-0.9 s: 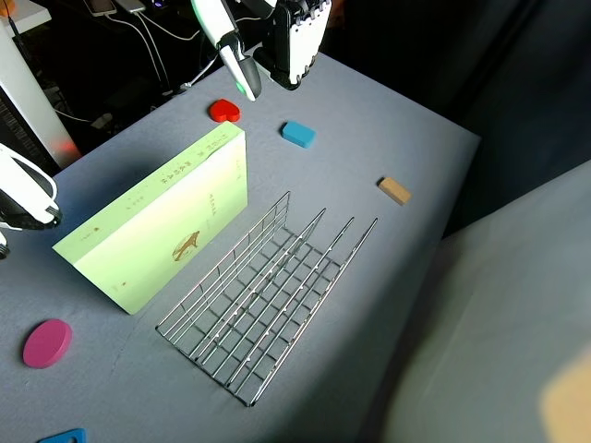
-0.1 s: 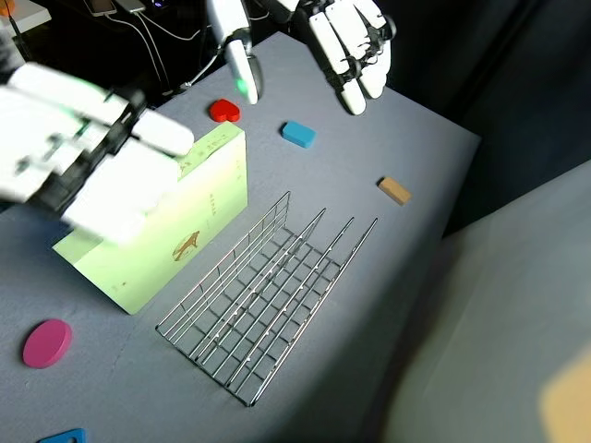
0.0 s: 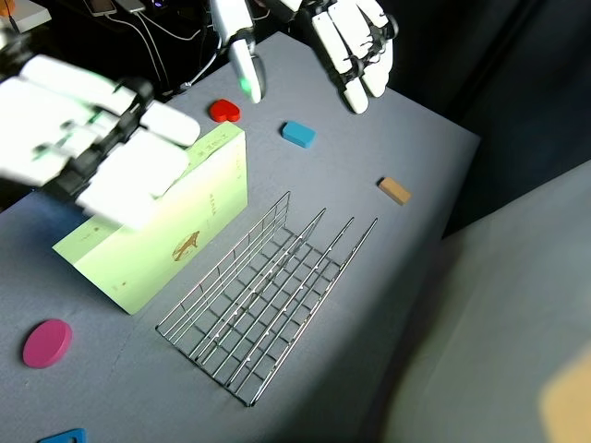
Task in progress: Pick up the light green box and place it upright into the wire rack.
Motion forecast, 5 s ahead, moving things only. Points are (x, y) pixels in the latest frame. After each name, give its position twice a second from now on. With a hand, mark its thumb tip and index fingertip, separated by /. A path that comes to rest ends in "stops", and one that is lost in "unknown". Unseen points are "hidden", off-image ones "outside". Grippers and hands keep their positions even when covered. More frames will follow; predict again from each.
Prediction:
light green box: (163, 213) (163, 213) (163, 213) (163, 213) (163, 213) (152, 201) (141, 188) (129, 175) (155, 157) (229, 173) (233, 197)
left white robot hand: (78, 129)/(198, 135) (109, 133)/(225, 127) (134, 134)/(245, 128) (152, 148)/(246, 162) (166, 162)/(252, 177) (152, 151)/(232, 167) (138, 140)/(212, 157) (125, 129)/(192, 148) (129, 92)/(220, 98) (217, 106)/(316, 109) (226, 148)/(312, 153)
right white robot hand: (258, 102)/(360, 112) (290, 90)/(386, 96) (296, 90)/(388, 98) (306, 84)/(396, 90) (307, 82)/(399, 87) (307, 82)/(398, 87) (306, 82)/(398, 87) (305, 81)/(397, 88) (304, 82)/(395, 89) (297, 83)/(388, 90) (295, 83)/(386, 91)

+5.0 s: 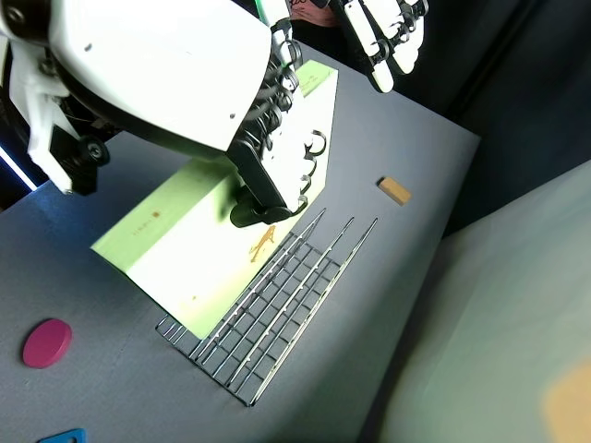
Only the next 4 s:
light green box: (233, 197) (235, 222) (235, 235) (236, 247) (236, 256) (237, 261) stops
left white robot hand: (226, 148)/(312, 153) (233, 183)/(308, 189) (234, 199)/(305, 206) (236, 215)/(302, 222) (236, 227)/(299, 235) (233, 230)/(303, 238) (234, 212)/(320, 214) (168, 219)/(260, 217) (55, 248)/(147, 247)
right white robot hand: (295, 83)/(386, 91) (295, 83)/(386, 91) (286, 90)/(376, 101) (276, 97)/(366, 110) (270, 101)/(358, 116) (261, 104)/(349, 121) (245, 111)/(336, 129) (228, 119)/(317, 139) (211, 127)/(297, 149)

